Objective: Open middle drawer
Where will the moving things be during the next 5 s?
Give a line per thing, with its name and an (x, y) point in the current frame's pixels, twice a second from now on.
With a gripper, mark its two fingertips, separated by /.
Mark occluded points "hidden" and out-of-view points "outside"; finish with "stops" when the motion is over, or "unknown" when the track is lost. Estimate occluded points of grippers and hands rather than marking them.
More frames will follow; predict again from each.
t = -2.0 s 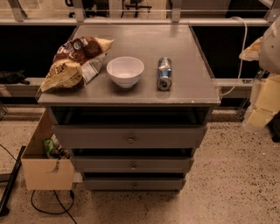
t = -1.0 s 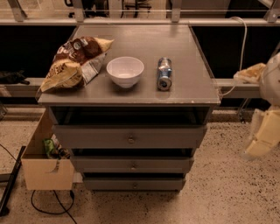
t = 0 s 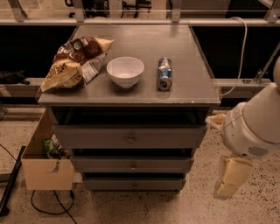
robot gripper: (206, 120)/(218, 196) (204, 121)/(216, 199) (197, 135)/(205, 213) (191, 149)/(196, 222) (187, 157)/(192, 222) (184, 165)/(189, 222) (182, 168)/(187, 222) (179, 164)/(183, 222) (180, 162)/(184, 216) (179, 161)/(183, 212) (179, 161)/(182, 210)

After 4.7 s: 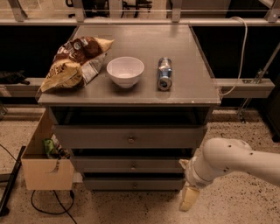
robot gripper: (179, 161)/(182, 210) (179, 161)/(182, 210) (175, 159)/(178, 207) (172, 159)/(175, 205) (168, 156)/(170, 201) (163, 151)/(163, 195) (161, 150)/(160, 193) (160, 152)/(159, 193) (160, 151)/(159, 193) (161, 151)/(158, 192) (161, 151)/(157, 184)

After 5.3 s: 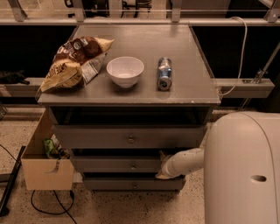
gray drawer with round knob: (133, 162) (133, 162) (133, 162) (132, 163) (132, 164) (132, 165) (132, 165) (132, 165) (132, 165) (132, 166) (132, 170)
robot gripper: (160, 152)/(156, 176) (160, 152)/(157, 174) (160, 152)/(157, 171) (160, 154)/(157, 170) (160, 156)/(157, 169) (159, 157)/(157, 171) (159, 158)/(157, 171) (159, 157)/(157, 181) (159, 157)/(157, 182) (158, 160)/(157, 180) (159, 167)/(158, 182)

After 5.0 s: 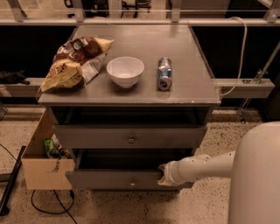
gray drawer with round knob: (132, 170) (131, 171) (131, 172) (131, 172) (131, 172) (131, 172) (131, 172) (131, 175) (131, 177) stops
robot gripper: (159, 167)/(158, 182) (159, 170)/(158, 185) (159, 171)/(158, 186) (159, 170)/(159, 187) (160, 168)/(159, 190) (162, 162)/(162, 198) (162, 171)/(161, 193) (163, 177)/(162, 191) (164, 182)/(164, 197) (165, 183)/(164, 200) (166, 180)/(165, 203)

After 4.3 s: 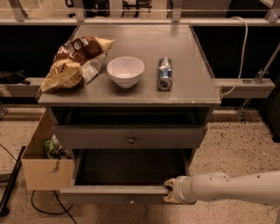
robot gripper: (164, 184)/(164, 199) (165, 181)/(165, 202) (166, 178)/(165, 205) (168, 172)/(167, 211) (168, 173)/(167, 210) (166, 181)/(166, 201) (167, 191)/(167, 204) (167, 194)/(167, 206) (168, 196)/(167, 207) (168, 194)/(168, 211) (169, 191)/(169, 222)

